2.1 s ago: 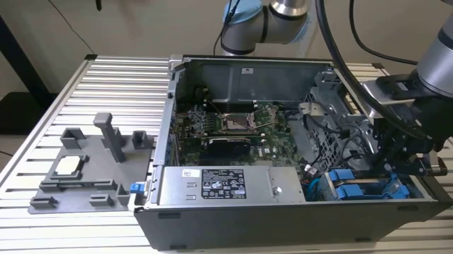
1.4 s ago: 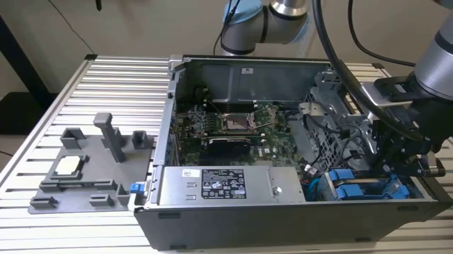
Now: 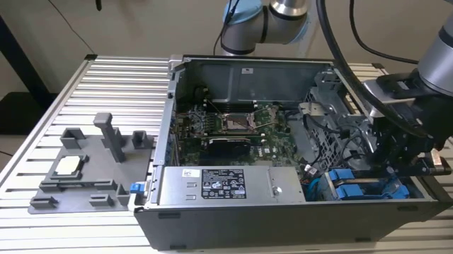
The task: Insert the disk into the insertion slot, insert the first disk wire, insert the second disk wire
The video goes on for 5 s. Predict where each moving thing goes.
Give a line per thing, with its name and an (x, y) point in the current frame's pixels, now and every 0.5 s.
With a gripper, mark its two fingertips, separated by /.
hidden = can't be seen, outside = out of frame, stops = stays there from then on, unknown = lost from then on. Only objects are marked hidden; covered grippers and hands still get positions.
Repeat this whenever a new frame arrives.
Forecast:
gripper: (377, 162)/(384, 175) (381, 158)/(388, 170) (388, 150)/(396, 163) (395, 142)/(404, 155) (397, 140)/(407, 152) (395, 136)/(404, 149) (387, 126)/(395, 138) (381, 119)/(388, 130) (375, 120)/(382, 130) (369, 121)/(376, 132) (368, 125)/(376, 136)

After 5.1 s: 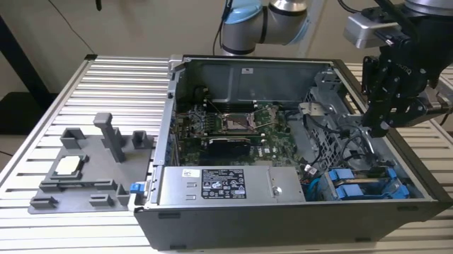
gripper: (368, 126)/(376, 136) (360, 126)/(368, 137) (350, 127)/(358, 137) (343, 127)/(350, 137) (341, 129)/(348, 139) stops

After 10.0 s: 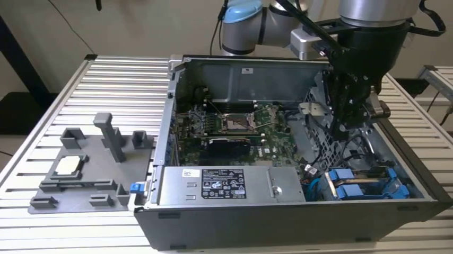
black disk data cable: (326, 129) (326, 129) (326, 130) (329, 132) (332, 135) (336, 138) (340, 141) (344, 142) (343, 141) (341, 139) (338, 138)
gripper: (336, 136)/(338, 139) (336, 136)/(338, 139) (338, 138)/(339, 140) (342, 145)/(344, 147) (348, 152)/(350, 155) (355, 159)/(357, 162) (364, 165)/(366, 168) (370, 169)/(373, 172) (368, 166)/(370, 169) (362, 157)/(364, 160) (360, 152)/(362, 155)

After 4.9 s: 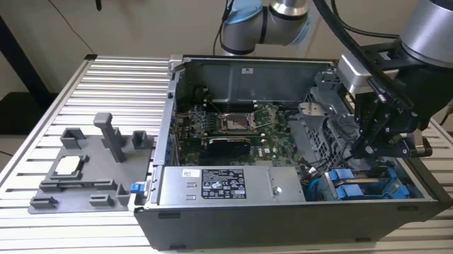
gripper: (359, 152)/(361, 155) (362, 152)/(364, 155) (365, 153)/(367, 156) (365, 155)/(367, 158) (365, 160)/(367, 164) (364, 162)/(366, 165) (364, 163)/(366, 166) (364, 164)/(365, 167) stops

